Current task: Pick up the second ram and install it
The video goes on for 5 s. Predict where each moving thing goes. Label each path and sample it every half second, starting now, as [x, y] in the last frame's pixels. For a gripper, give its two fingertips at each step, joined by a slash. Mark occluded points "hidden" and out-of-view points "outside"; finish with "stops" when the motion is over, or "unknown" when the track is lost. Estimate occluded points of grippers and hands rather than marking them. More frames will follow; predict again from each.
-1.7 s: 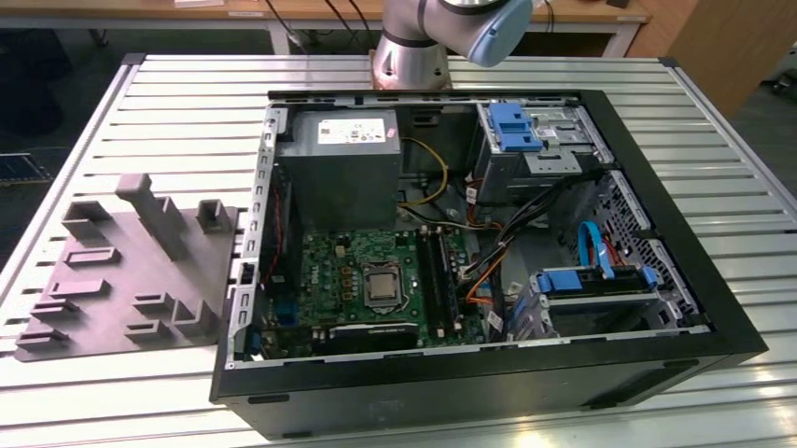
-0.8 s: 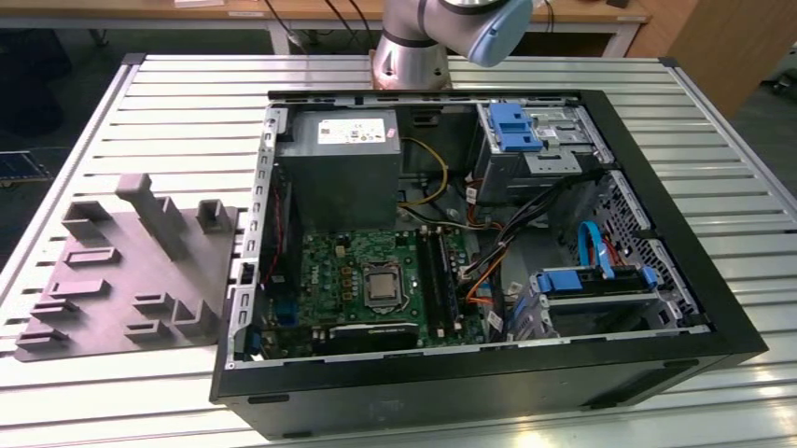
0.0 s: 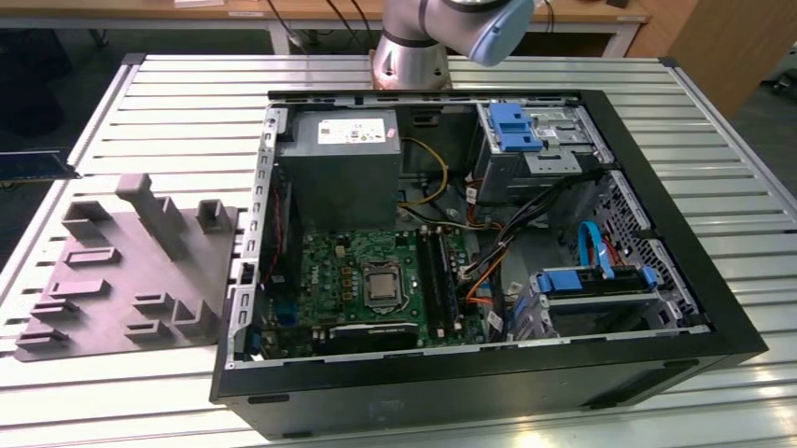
blue RAM stick: [32, 167] [37, 166] [45, 165] [72, 165] [99, 164] [126, 163] [155, 163] [186, 162] [215, 162] [244, 161] [270, 161]
gripper: outside [4, 181]/[3, 183] [35, 180]/[34, 182] [65, 179]/[65, 180] [97, 178]/[96, 179] [127, 176]/[126, 178] [155, 175]/[155, 177] [185, 174]/[185, 176] [214, 173]/[214, 174] [242, 172]/[241, 173] [269, 171]/[269, 172]

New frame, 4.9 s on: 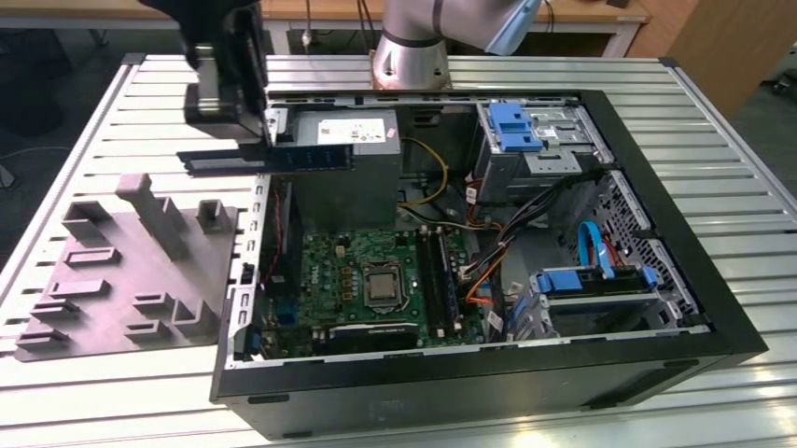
blue RAM stick: [267, 161] [284, 161] [302, 162] [320, 163] [331, 163] [333, 165] [336, 169] [348, 175] [358, 180] [367, 185] [371, 191]
gripper: [263, 171]/[263, 173] [291, 170]/[291, 171] [313, 170]/[313, 171] [323, 172]/[323, 174] [326, 173]/[326, 175] [327, 174]/[327, 176] [332, 179]/[332, 181] [344, 182]/[344, 184] [357, 186]/[357, 188] [366, 192]/[366, 194] [369, 199]/[369, 200]

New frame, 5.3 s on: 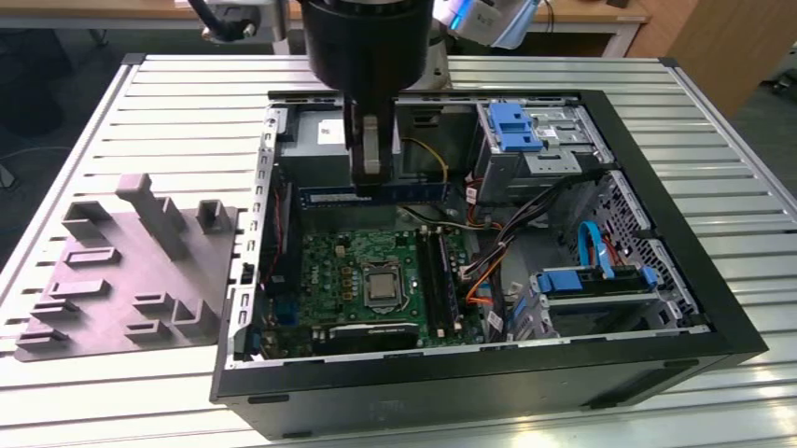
blue RAM stick: [372, 194] [377, 200] [383, 207] [387, 213] [390, 218] stops
gripper: [370, 202]/[370, 204] [374, 208]/[374, 210] [379, 213]/[379, 215] [383, 219]/[383, 220] [385, 225]/[385, 226] stops

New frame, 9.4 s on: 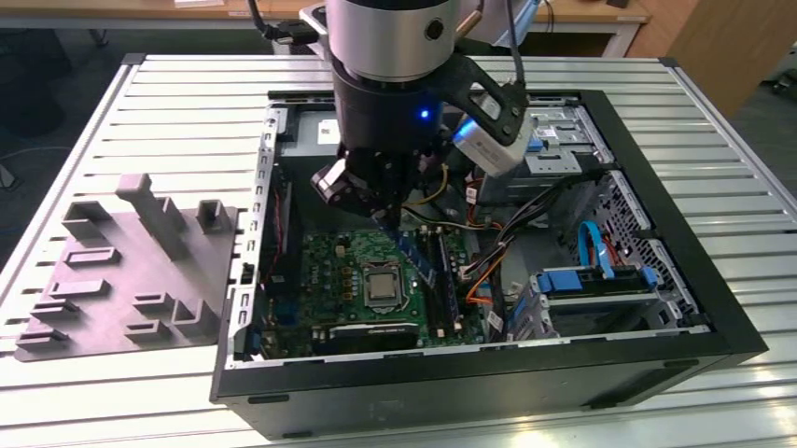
gripper: [391, 231]/[390, 232] [392, 232]/[390, 233] [392, 232]/[390, 233] [392, 233]/[391, 233] [393, 234]/[391, 234] [393, 235]/[391, 235] [393, 235]/[391, 236] [393, 236]/[391, 236] [394, 240]/[392, 240] [394, 245]/[392, 245] [395, 249]/[393, 249]

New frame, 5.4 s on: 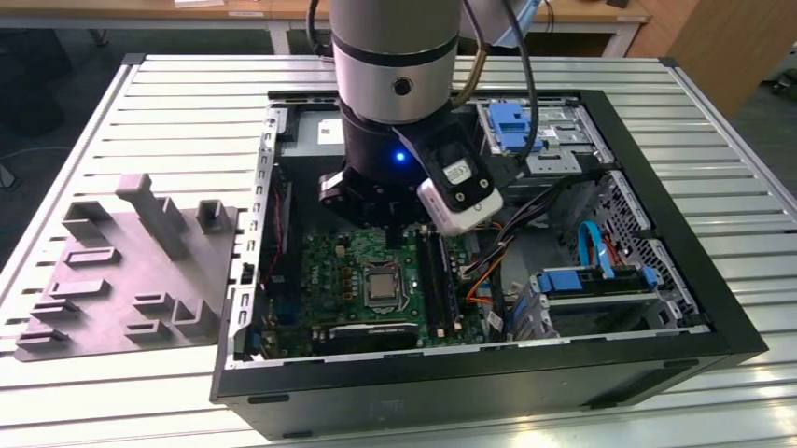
blue RAM stick: [395, 245] [401, 248] [409, 250] [416, 250] [418, 251] [418, 254] [418, 256] [421, 258] [425, 259] stops
gripper: [397, 250]/[396, 250] [403, 252]/[402, 252] [411, 253]/[409, 253] [419, 253]/[417, 253] [420, 253]/[418, 253] [420, 254]/[419, 254] [421, 257]/[419, 257] [423, 259]/[421, 259] [428, 260]/[426, 260] stops

